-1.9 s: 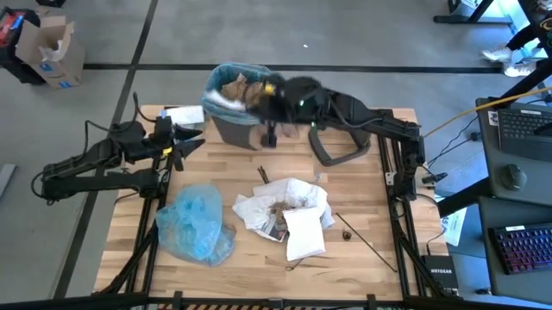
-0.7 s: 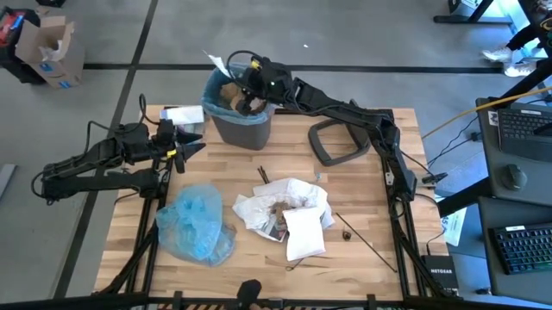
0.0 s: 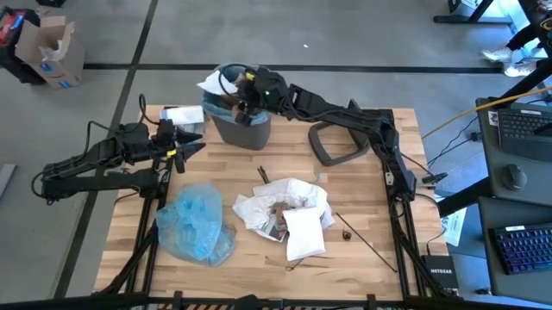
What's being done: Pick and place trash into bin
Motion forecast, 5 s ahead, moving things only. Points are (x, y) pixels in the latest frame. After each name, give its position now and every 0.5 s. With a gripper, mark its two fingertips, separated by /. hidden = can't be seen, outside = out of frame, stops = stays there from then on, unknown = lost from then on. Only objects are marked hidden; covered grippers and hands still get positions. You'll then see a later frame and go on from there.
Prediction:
white paper scrap: (217, 84) (223, 84) (228, 83) hidden hidden hidden hidden (224, 101) stops
robot's left gripper: (205, 137)/(208, 145) (209, 125)/(212, 133) (228, 88)/(235, 94) (240, 97)/(247, 101) (244, 115)/(251, 119) (246, 102)/(253, 106) (229, 84)/(236, 91) (216, 111)/(220, 120) (216, 136)/(219, 145) stops
robot's right gripper: (232, 96)/(237, 86) (243, 89)/(249, 78) (256, 87)/(262, 76) (268, 91)/(272, 79) (267, 101)/(270, 89) (267, 101)/(270, 89) (267, 101)/(270, 89) (271, 119)/(273, 108) (285, 173)/(287, 162) (278, 208)/(278, 198) (285, 212)/(285, 203)

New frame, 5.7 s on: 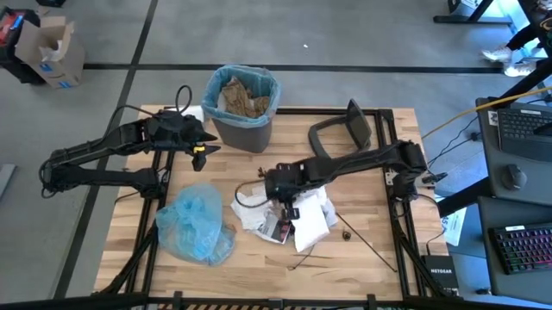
clear and brown crumpled wrapper: (273, 215) (249, 143) (243, 94) (240, 96) (244, 100) (244, 100) (244, 100) (244, 100) (244, 100) (244, 100) hidden
crumpled white paper: (252, 210) (252, 210) (252, 210) (252, 210) (252, 210) (252, 210) (253, 209) (259, 199) (257, 156) (250, 85) (242, 100)
white padded envelope: (308, 224) (310, 231) (310, 231) (310, 231) (310, 231) (310, 231) (311, 231) (314, 232) stops
robot's left gripper: (217, 139)/(219, 147) (217, 138)/(220, 147) (207, 128)/(210, 136) (208, 130)/(210, 138) (207, 131)/(210, 139) (208, 131)/(211, 139) (208, 133)/(211, 141) (209, 133)/(212, 141) (210, 130)/(213, 138) (212, 125)/(214, 133) (212, 126)/(214, 134)
robot's right gripper: (277, 196)/(277, 196) (253, 141)/(253, 140) (247, 77)/(247, 77) (249, 84)/(256, 72) (266, 136)/(270, 118) (268, 193)/(267, 181) (264, 210)/(263, 199) (273, 202)/(273, 202) (265, 153)/(265, 153) (258, 81)/(258, 80) (260, 95)/(267, 83)

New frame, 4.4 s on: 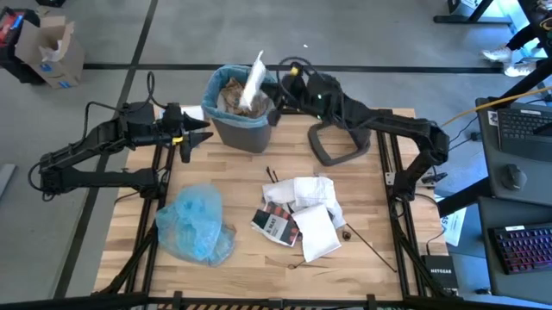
crumpled white paper: (253, 82) (241, 98) (244, 104) stops
creased white paper: (314, 192) (314, 192) (314, 192) (314, 192) (314, 192) (316, 194) (310, 188) (305, 182) (294, 166) (257, 112) (238, 86)
white padded envelope: (317, 232) (317, 232) (317, 232) (317, 232) (317, 232) (317, 234) (318, 239) (319, 245) stops
robot's right gripper: (259, 85)/(259, 85) (257, 95)/(264, 86) (274, 146)/(277, 131) (301, 184)/(303, 174) (306, 178)/(307, 170) (311, 188)/(311, 181) (312, 190)/(312, 182) (312, 189)/(312, 188) (289, 159)/(289, 159) (256, 93)/(256, 93) (253, 78)/(257, 72)

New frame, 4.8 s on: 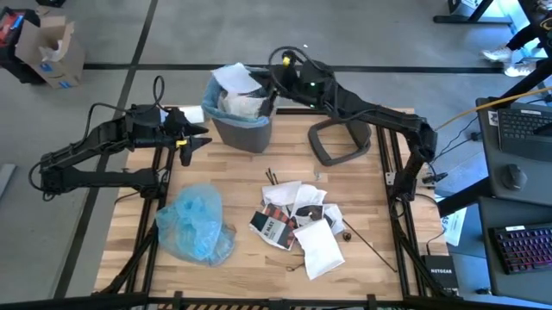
creased white paper: (235, 79) (242, 97) (245, 104) stops
white paper sheet: (308, 200) (308, 200) (308, 200) (308, 200) (308, 200) (309, 201) (297, 176) (275, 133) (254, 90) (254, 87) (260, 87)
robot's right gripper: (251, 73)/(252, 72) (258, 108)/(262, 94) (288, 176)/(288, 162) (318, 193)/(320, 181) (321, 197)/(325, 191) (309, 200)/(312, 196) (303, 192)/(304, 192) (281, 153)/(281, 153) (265, 83)/(265, 83) (254, 81)/(260, 74) (254, 91)/(263, 76)

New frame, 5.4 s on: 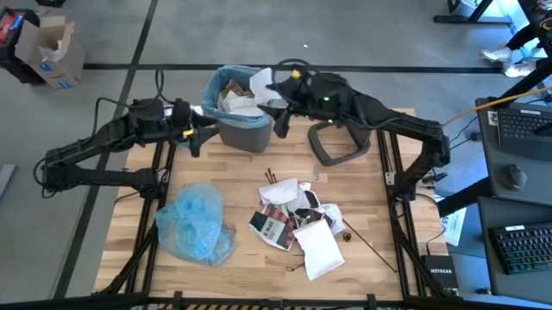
creased white paper: (245, 104) hidden hidden hidden hidden (235, 112) stops
white paper sheet: (264, 86) (263, 89) (261, 94) (260, 98) (257, 102) (254, 103) stops
thin white wrapper: (279, 191) (279, 191) (279, 191) (279, 191) (279, 191) (279, 191) (279, 191) (279, 191) (280, 191) (280, 189) (273, 174)
robot's left gripper: (222, 121)/(225, 129) (252, 94)/(257, 100) (258, 97)/(264, 102) (247, 117)/(252, 122) (239, 88)/(245, 94) (229, 119)/(232, 128) (235, 167)/(238, 175) (251, 186)/(253, 194) (262, 190)/(264, 198) (267, 191)/(269, 198) (262, 182)/(264, 190)
robot's right gripper: (259, 104)/(267, 86) (275, 110)/(284, 93) (278, 119)/(285, 102) (281, 122)/(288, 105) (281, 125)/(289, 108) (294, 175)/(298, 159) (292, 196)/(298, 189) (293, 196)/(301, 190) (290, 195)/(298, 188) (284, 195)/(288, 191) (285, 185)/(285, 185)

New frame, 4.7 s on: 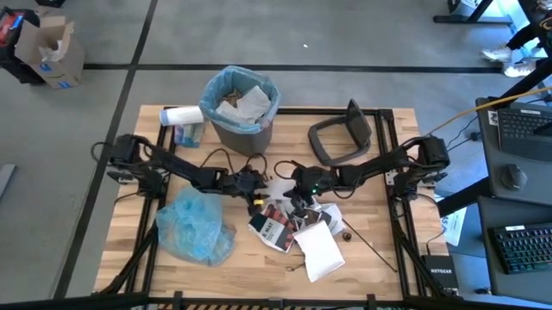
thin white wrapper: (278, 189) (269, 161) (263, 121) (258, 94) (253, 105) stops
printed white paper: (294, 197) (294, 197) (293, 196) (293, 196) (293, 196) (293, 196) (293, 197) (292, 198) (291, 199) (288, 197) (281, 186)
black zip ties: (277, 195) (277, 195) (277, 195) (277, 195) (277, 195) (277, 195) (276, 196) (275, 197) (274, 199) (269, 203) (260, 206)
robot's left gripper: (268, 188)/(270, 196) (257, 171)/(259, 180) (231, 138)/(233, 146) (232, 138)/(235, 147) (238, 143)/(241, 151) (248, 157)/(252, 164) (254, 172)/(257, 180) (257, 184)/(260, 191) (256, 185)/(259, 192) (256, 184)/(260, 191) (249, 159)/(250, 169)
robot's right gripper: (284, 194)/(285, 193) (282, 171)/(282, 171) (277, 115)/(277, 115) (263, 90)/(263, 90) (269, 105)/(273, 93) (300, 150)/(299, 136) (306, 189)/(305, 177) (306, 190)/(311, 183) (293, 195)/(298, 189) (292, 193)/(292, 192) (288, 174)/(288, 174)

